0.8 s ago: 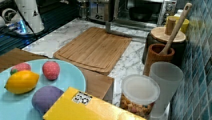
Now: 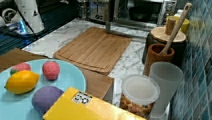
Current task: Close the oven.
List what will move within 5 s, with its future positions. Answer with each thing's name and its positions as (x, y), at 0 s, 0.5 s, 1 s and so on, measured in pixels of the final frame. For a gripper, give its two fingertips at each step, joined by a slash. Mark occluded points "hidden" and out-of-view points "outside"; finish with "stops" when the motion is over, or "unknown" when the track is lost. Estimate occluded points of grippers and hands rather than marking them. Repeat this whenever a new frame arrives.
toaster oven door: (131, 30) (131, 30) (131, 30) (131, 30) (131, 30) (131, 30) (131, 30) (131, 29) (131, 27) (133, 21) (135, 17)
robot gripper: outside outside outside outside outside (121, 34)/(124, 32) (121, 34)/(124, 32) (121, 34)/(123, 33) (122, 31)/(124, 30) (125, 23)/(128, 21) outside

